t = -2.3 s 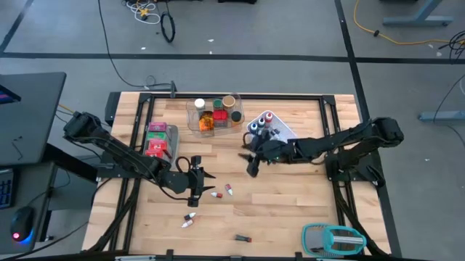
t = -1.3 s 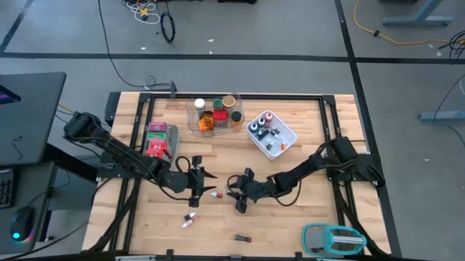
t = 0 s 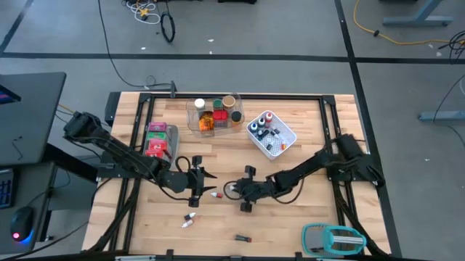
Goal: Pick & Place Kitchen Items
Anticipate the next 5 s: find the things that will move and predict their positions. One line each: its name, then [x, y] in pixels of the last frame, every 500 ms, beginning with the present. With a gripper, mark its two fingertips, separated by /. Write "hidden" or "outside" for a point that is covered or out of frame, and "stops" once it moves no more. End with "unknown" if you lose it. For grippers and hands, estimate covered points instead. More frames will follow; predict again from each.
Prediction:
pink small bottle with white cap: [232, 188] hidden hidden hidden hidden hidden [277, 138] stops
red small bottle with white cap: [217, 195] [217, 195] [217, 195] [217, 195] [217, 195] [217, 195] [217, 195] [219, 194] [224, 188] [228, 186] [228, 186]
robot's left gripper: [217, 178]/[216, 187] [217, 178]/[216, 187] [217, 178]/[216, 187] [217, 178]/[216, 187] [215, 182]/[215, 190] [215, 188]/[214, 196] [217, 192]/[216, 200] [219, 193]/[219, 196] [224, 186]/[224, 189] [230, 185]/[230, 189] [230, 185]/[230, 189]
robot's right gripper: [232, 189]/[232, 187] [257, 162]/[258, 159] [278, 141]/[280, 139] [275, 142]/[280, 137] [257, 145]/[261, 140] [248, 161]/[249, 153] [242, 171]/[243, 158] [236, 180]/[236, 170] [231, 193]/[231, 181] [229, 193]/[229, 181] [230, 190]/[230, 184]

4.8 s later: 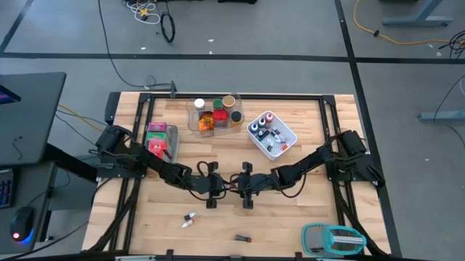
red small bottle with white cap: [228, 186] [229, 186] [229, 186] [229, 185] [229, 185] [229, 185] [231, 184] hidden hidden hidden [275, 150]
robot's right gripper: [230, 191]/[230, 183] [230, 189]/[230, 184] [229, 190]/[230, 183] [229, 189]/[229, 183] [229, 190]/[230, 182] [230, 188]/[230, 184] [234, 185]/[235, 181] [257, 156]/[259, 152] [275, 145]/[278, 141] [268, 146]/[273, 139] [251, 178]/[252, 169]

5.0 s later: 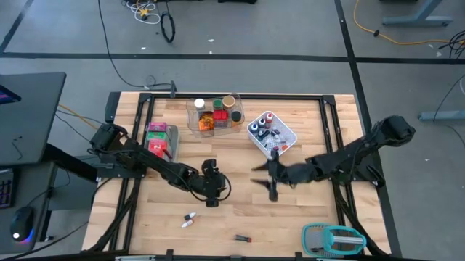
dark gray tube with red band: [243, 239] [243, 239] [243, 239] hidden hidden hidden hidden hidden [275, 141] stops
robot's left gripper: [225, 178]/[226, 188] [225, 175]/[227, 186] [225, 176]/[227, 187] [225, 177]/[226, 188] [225, 177]/[227, 188] [226, 177]/[227, 188] [226, 177]/[228, 188] [227, 180]/[228, 191] [199, 194]/[202, 204] [191, 207]/[195, 216] [189, 209]/[193, 219]
robot's right gripper: [251, 178]/[252, 169] [248, 232]/[246, 221] [246, 243]/[243, 233] [244, 235]/[242, 228] [247, 199]/[247, 194] [271, 141]/[275, 137] [272, 139]/[277, 134] [262, 137]/[268, 132] [235, 159]/[237, 151] stops

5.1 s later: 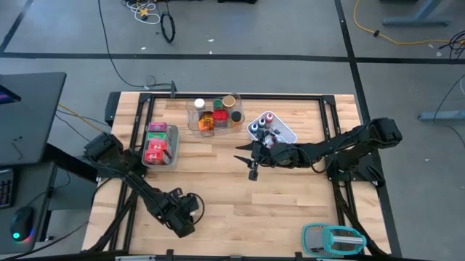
black small bottle with white cap: [190, 216] hidden hidden hidden hidden hidden [216, 186] [231, 182] [243, 176] stops
robot's left gripper: [189, 209]/[193, 219] [200, 198]/[202, 202] [202, 205]/[203, 208] [193, 207]/[197, 215] [190, 210]/[193, 217] [192, 210]/[193, 213] [213, 187]/[215, 190] [234, 177]/[236, 181] [245, 173]/[246, 177] stops
robot's right gripper: [234, 156]/[236, 148] [234, 156]/[236, 148] [234, 156]/[236, 148] [235, 156]/[237, 148] [235, 155]/[237, 147] [235, 155]/[237, 147] [235, 158]/[237, 150] [235, 174]/[234, 164] [239, 187]/[234, 176] [236, 182]/[234, 174] [236, 180]/[234, 174]

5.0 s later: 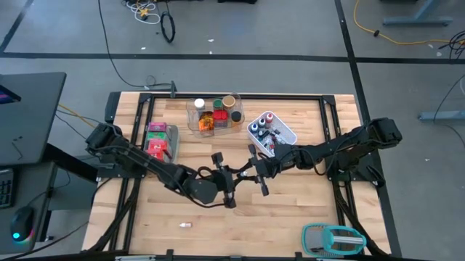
black small bottle with white cap: [242, 175] [244, 166] [247, 157] hidden hidden hidden hidden hidden hidden hidden hidden
robot's left gripper: [244, 170]/[246, 174] [243, 167]/[246, 175] [239, 160]/[243, 170] [223, 174]/[226, 184] [194, 206]/[198, 214] [187, 209]/[190, 217] [190, 213]/[192, 222] [191, 220]/[191, 229] [190, 221]/[190, 228] [201, 208]/[202, 213] [227, 182]/[228, 186]
robot's right gripper: [236, 180]/[234, 174] [236, 179]/[234, 174] [234, 172]/[234, 166] [252, 138]/[255, 134] [265, 131]/[269, 128] [263, 132]/[270, 126] [262, 132]/[270, 126] [261, 133]/[269, 127] [259, 133]/[266, 126] [238, 155]/[240, 145] [240, 174]/[238, 163]

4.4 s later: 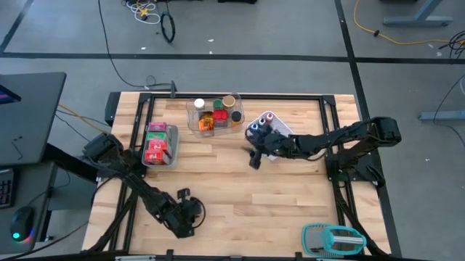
pale pink small bottle with white cap: hidden hidden [239, 177] [247, 176] [246, 174] [245, 169] hidden hidden hidden hidden [267, 138]
robot's left gripper: [197, 213]/[198, 218] [223, 184]/[224, 188] [242, 171]/[243, 176] [251, 172]/[252, 178] [249, 169]/[251, 174] [246, 165]/[248, 173] [236, 152]/[244, 163] [235, 154]/[242, 166] [235, 154]/[242, 166] [216, 150]/[223, 164] [208, 170]/[204, 186]
robot's right gripper: [242, 146]/[247, 136] [239, 172]/[237, 161] [241, 182]/[237, 171] [237, 184]/[234, 173] [236, 179]/[235, 175] [235, 172]/[234, 170] [244, 147]/[245, 145] [270, 131]/[272, 129] [265, 131]/[270, 127] [263, 132]/[267, 127] [259, 133]/[262, 125]

